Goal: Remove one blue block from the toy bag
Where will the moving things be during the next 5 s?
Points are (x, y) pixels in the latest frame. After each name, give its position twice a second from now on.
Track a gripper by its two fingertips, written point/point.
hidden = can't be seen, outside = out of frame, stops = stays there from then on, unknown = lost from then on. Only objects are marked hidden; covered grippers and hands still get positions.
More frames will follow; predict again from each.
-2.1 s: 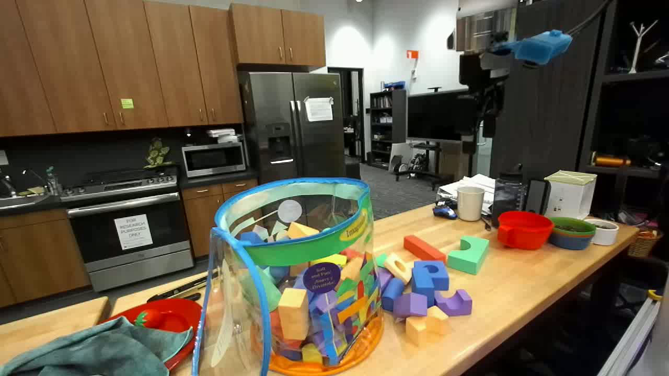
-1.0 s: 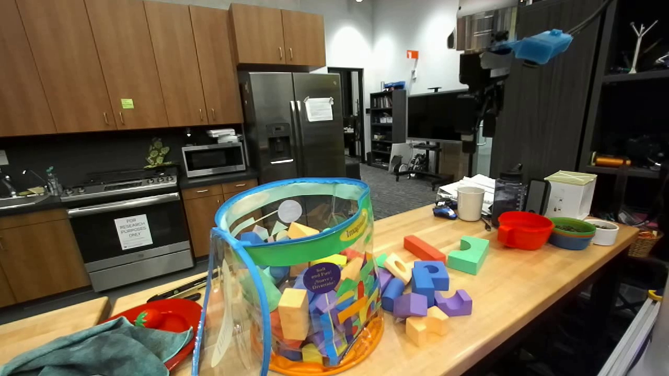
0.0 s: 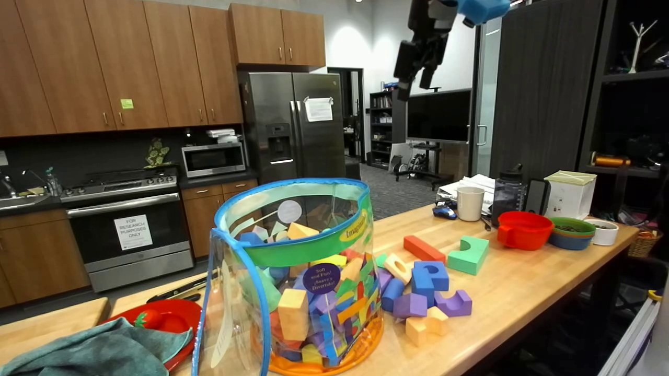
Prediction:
gripper: (423, 90)/(404, 101) (336, 127)/(314, 135) (295, 204)/(272, 219) (295, 237)/(275, 260) (295, 236)/(275, 258) (287, 220)/(266, 239) (293, 196)/(281, 220) (300, 213)/(293, 243) (299, 213)/(293, 242) (282, 214)/(275, 244) (270, 229)/(264, 262)

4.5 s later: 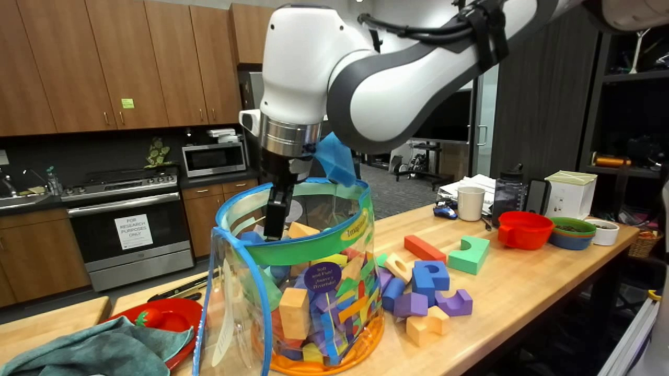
blue foam block: (280, 274) (280, 274) (280, 274) (280, 274) (280, 274) (280, 274) hidden hidden (282, 288) (282, 286) (278, 258)
gripper: (281, 215)/(274, 246) (270, 230)/(264, 263) (271, 243)/(268, 276) (276, 248)/(277, 281) (274, 241)/(276, 272) (263, 243)/(266, 274) (263, 252)/(267, 284) (276, 268)/(280, 300) (288, 278)/(293, 306) (289, 284)/(291, 297) (281, 260)/(282, 273)

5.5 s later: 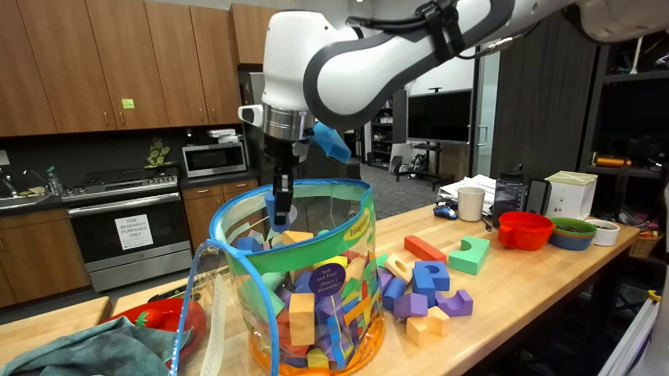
blue foam block: (277, 212) (296, 181) (319, 155) (352, 148) (381, 171) (410, 194) (413, 193) (410, 186) (412, 188) (422, 211) (420, 243)
gripper: (279, 213)/(279, 224) (295, 182)/(296, 192) (322, 149)/(324, 158) (357, 145)/(357, 155) (398, 172)/(397, 184) (418, 192)/(415, 207) (420, 209)/(417, 223) (410, 187)/(407, 200) (412, 185)/(410, 199) (423, 206)/(421, 221) (426, 248)/(423, 264)

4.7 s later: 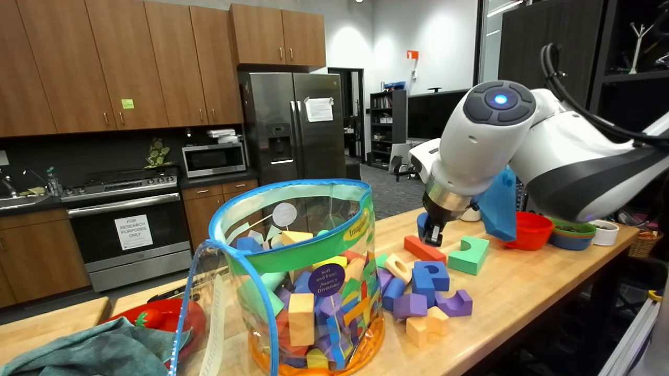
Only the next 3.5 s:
blue foam block: (426, 228) (415, 257) (394, 254) (379, 254) (372, 267) (366, 280) (364, 283) (363, 287)
clear toy bag with blue and green trim: (293, 280) (293, 280) (293, 280) (291, 281) (283, 284) (275, 286) stops
gripper: (427, 224)/(424, 239) (417, 259)/(414, 274) (389, 248)/(387, 262) (377, 254)/(375, 268) (373, 259)/(370, 278) (372, 257)/(366, 289) (371, 249)/(364, 278) (374, 182)/(368, 207)

